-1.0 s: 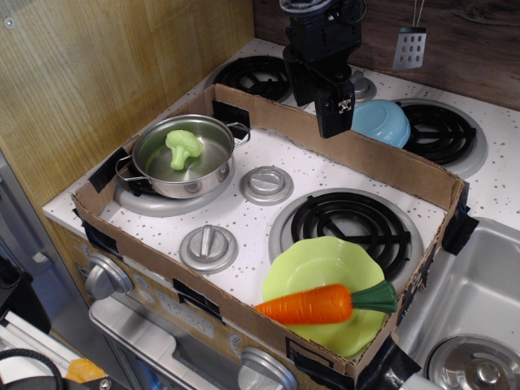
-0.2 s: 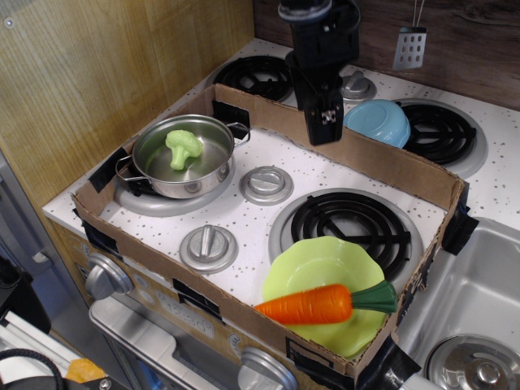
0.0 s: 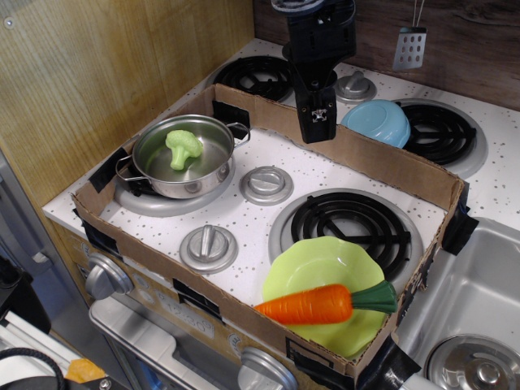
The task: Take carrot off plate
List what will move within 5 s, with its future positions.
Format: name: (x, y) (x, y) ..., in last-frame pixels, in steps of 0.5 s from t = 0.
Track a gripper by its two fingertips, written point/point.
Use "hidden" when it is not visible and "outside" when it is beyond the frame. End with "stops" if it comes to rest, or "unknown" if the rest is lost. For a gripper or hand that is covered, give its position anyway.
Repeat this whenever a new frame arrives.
orange toy carrot with green top: (327, 303) (327, 303) (327, 303) (327, 303) (327, 303) (326, 301) (321, 293) (320, 277) (312, 227) (295, 200) (275, 202)
black robot gripper: (319, 140)/(304, 106) (342, 157)/(318, 116) (356, 212)/(325, 159) (349, 254)/(322, 203) (343, 297)/(319, 247) (337, 329)/(316, 281) (334, 320)/(314, 278) (336, 302)/(316, 263) (329, 245)/(309, 214) (309, 216)/(293, 188) (287, 218)/(273, 192)

